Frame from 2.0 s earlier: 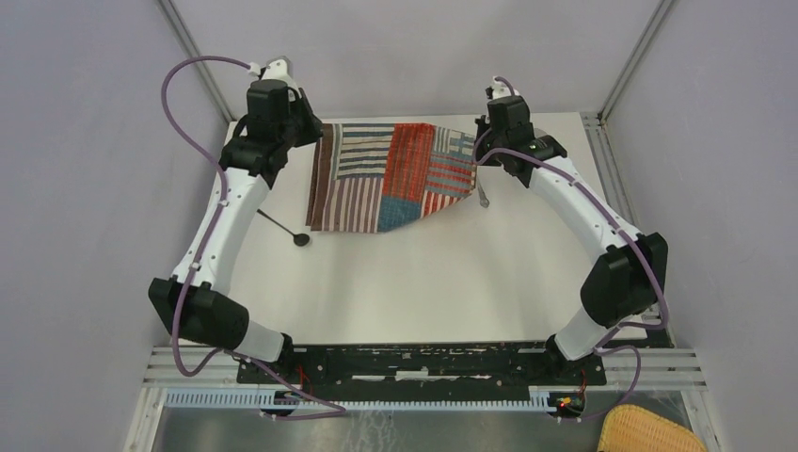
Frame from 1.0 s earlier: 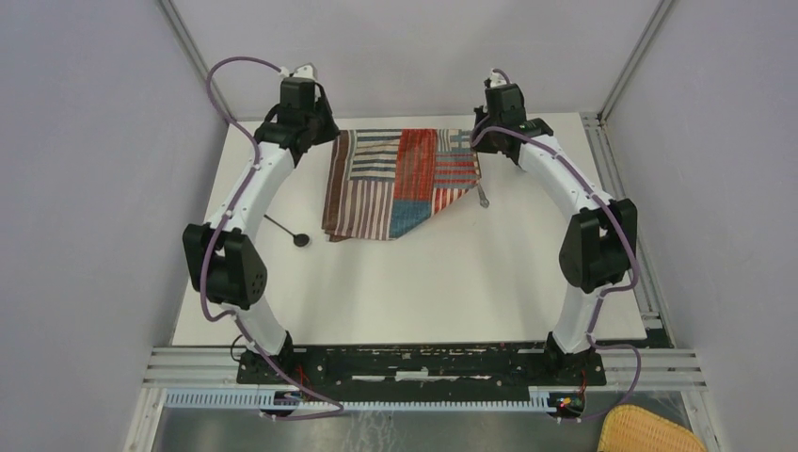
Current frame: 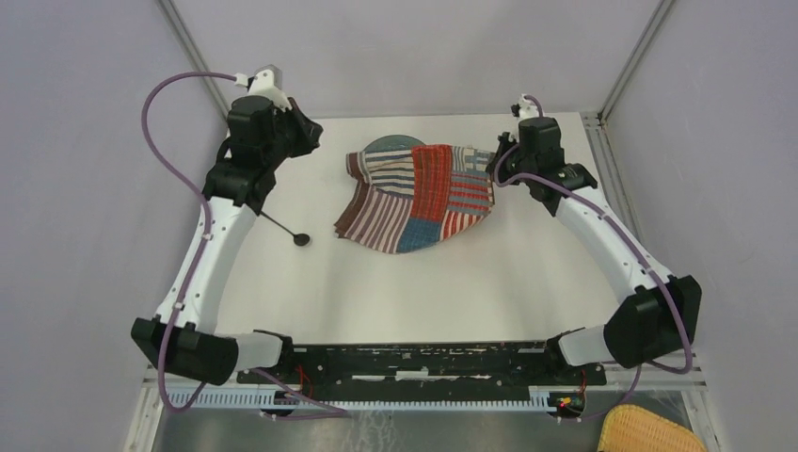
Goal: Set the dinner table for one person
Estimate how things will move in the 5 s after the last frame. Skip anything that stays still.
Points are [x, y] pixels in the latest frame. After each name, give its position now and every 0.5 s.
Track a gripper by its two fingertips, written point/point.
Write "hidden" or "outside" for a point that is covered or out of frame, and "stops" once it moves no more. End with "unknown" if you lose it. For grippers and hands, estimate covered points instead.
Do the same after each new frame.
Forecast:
striped patchwork placemat: [414, 196] [420, 205] [419, 208] [413, 210] [397, 219] [400, 230] [402, 233] [408, 240] stops
robot's left gripper: [321, 128]/[321, 128] [328, 145]/[328, 145] [352, 159]/[357, 157] [363, 153]/[366, 152] [363, 152]/[366, 151] [363, 152]/[364, 152] [363, 153]/[363, 153] [367, 149]/[370, 148] [383, 156]/[387, 155] [373, 156]/[377, 155] [371, 155]/[375, 154]
robot's right gripper: [489, 168]/[489, 168] [491, 186]/[491, 186] [489, 188]/[489, 188] [472, 197]/[472, 197] [454, 224]/[454, 224] [460, 245]/[460, 245] [459, 250]/[459, 250] [462, 252]/[470, 252] [439, 213]/[447, 213] [435, 175]/[442, 176] [431, 170]/[436, 171]

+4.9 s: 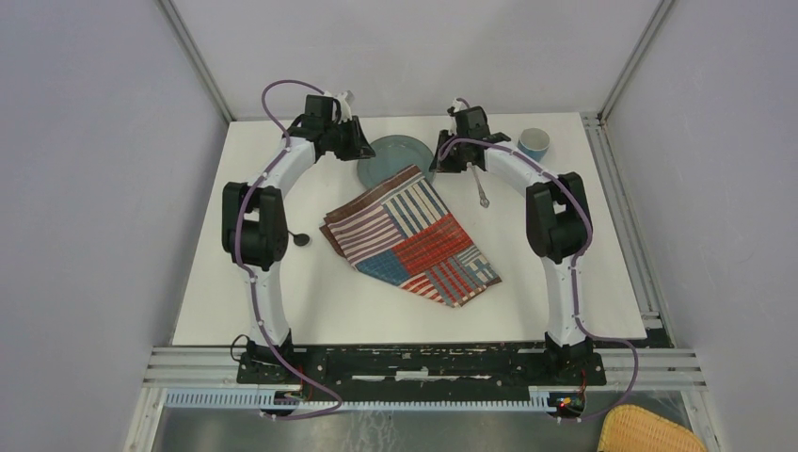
striped patchwork placemat: [408, 240] [408, 240] [408, 240] [405, 245] [402, 251] stops
robot's left gripper: [371, 155]/[375, 154] [370, 156]/[374, 155] [369, 156]/[374, 155] [369, 156]/[374, 155] [374, 161]/[379, 160] [377, 181]/[382, 179] stops
robot's right gripper: [431, 169]/[436, 169] [432, 175]/[435, 175] [432, 181]/[436, 181] [419, 194]/[421, 194] [413, 197]/[414, 197] [412, 202]/[416, 202] [411, 202]/[420, 202] [409, 199]/[419, 198] [409, 196]/[418, 196] [402, 195]/[410, 196] [404, 196]/[404, 196]

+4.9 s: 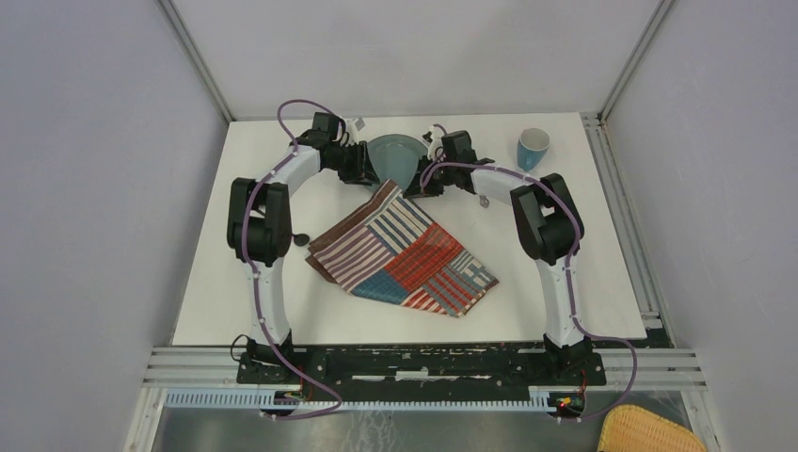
robot's right gripper: [404, 196]/[404, 196] [405, 200]/[405, 200] [399, 199]/[399, 199] [398, 198]/[398, 198] [398, 197]/[398, 197] [397, 193]/[397, 193] [399, 193]/[405, 193] [438, 210]/[446, 210] [467, 251]/[476, 254] [486, 267]/[494, 272] [491, 279]/[498, 285]

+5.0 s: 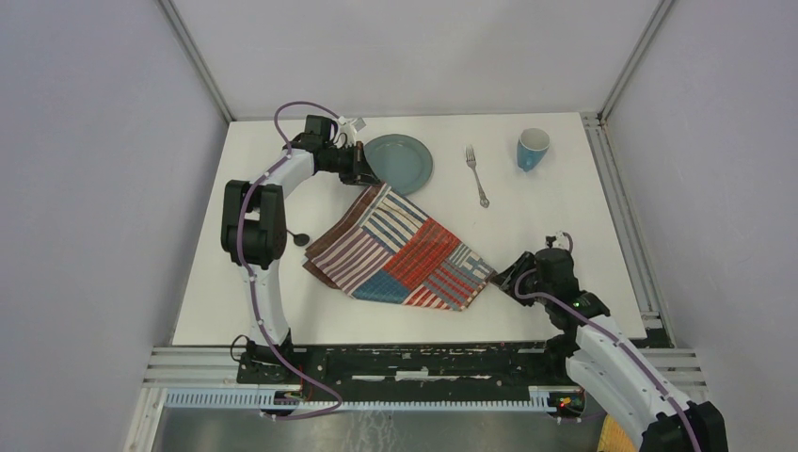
striped patchwork placemat: [397, 253] [397, 253] [395, 253] [392, 250] [389, 245] [392, 234] [400, 200] [401, 178] [408, 159] [412, 168] [412, 189]
robot's left gripper: [380, 184]/[380, 184] [380, 184]/[380, 184] [379, 183]/[379, 183] [379, 183]/[379, 183] [375, 179]/[375, 179] [371, 174]/[371, 174] [367, 142]/[367, 142] [363, 126]/[363, 126] [361, 105]/[361, 105] [357, 117]/[357, 117] [357, 142]/[357, 142]
robot's right gripper: [491, 279]/[498, 285] [491, 278]/[498, 285] [491, 272]/[499, 280] [484, 262]/[492, 270] [482, 256]/[484, 258] [481, 234]/[481, 234] [469, 170]/[469, 170] [470, 138]/[470, 138] [486, 102]/[486, 102] [484, 125]/[484, 125] [491, 144]/[491, 144]

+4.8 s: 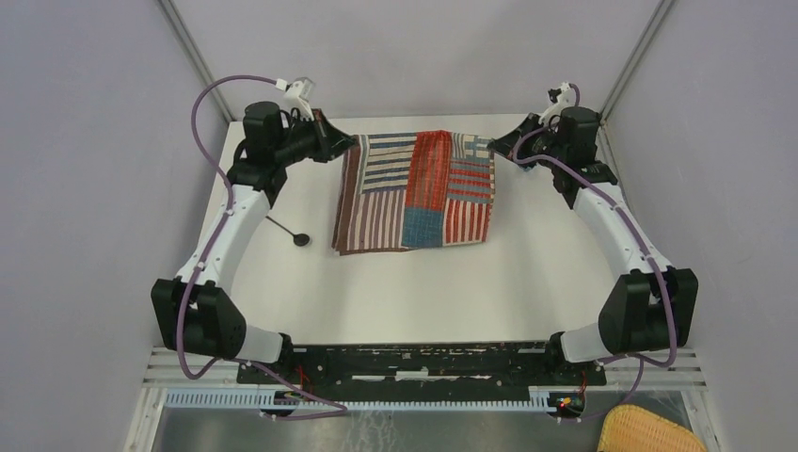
striped patchwork placemat: [414, 191] [410, 186] [409, 178] [410, 164] [407, 175] [408, 230] [410, 226] [412, 186] [409, 189] [414, 216] [412, 229]
robot's left gripper: [356, 140]/[356, 140] [352, 141]/[352, 141] [327, 134]/[327, 134] [329, 122]/[329, 122] [322, 114]/[322, 114] [328, 189]/[328, 189] [329, 179]/[329, 179] [331, 127]/[331, 127] [334, 192]/[334, 192] [336, 217]/[336, 217] [326, 221]/[333, 218]
robot's right gripper: [491, 145]/[491, 145] [491, 142]/[491, 142] [493, 135]/[493, 135] [486, 108]/[486, 108] [497, 104]/[497, 104] [503, 204]/[503, 204] [502, 188]/[502, 188] [491, 114]/[491, 114] [479, 209]/[479, 209] [485, 258]/[485, 258] [490, 259]/[499, 261]

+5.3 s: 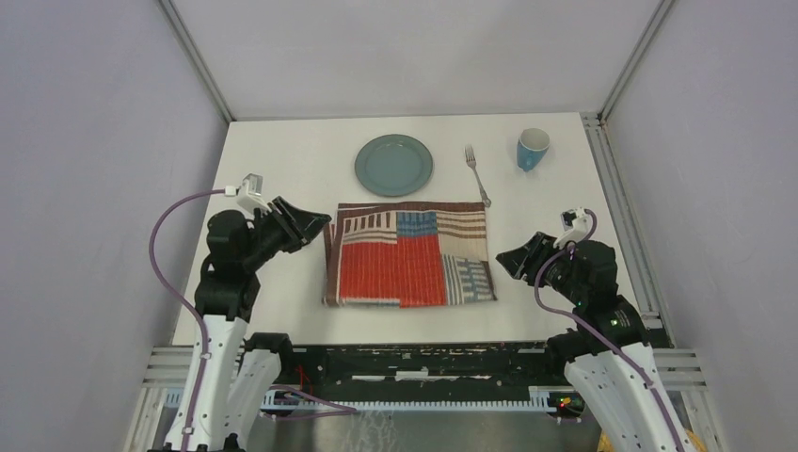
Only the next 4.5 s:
robot's left gripper: [321, 220]/[329, 216] [325, 214]/[325, 214] [333, 210]/[333, 210] [338, 216]/[338, 216] [339, 212]/[339, 212] [339, 206]/[339, 206] [340, 209]/[340, 209] [340, 209]/[340, 209] [340, 209]/[340, 209] [333, 217]/[333, 217]
robot's right gripper: [496, 256]/[510, 258] [495, 248]/[499, 249] [474, 215]/[474, 215] [470, 209]/[475, 211] [474, 211]/[480, 213] [475, 209]/[482, 211] [476, 212]/[477, 212] [485, 208]/[485, 208] [480, 210]/[486, 212] [468, 200]/[473, 202]

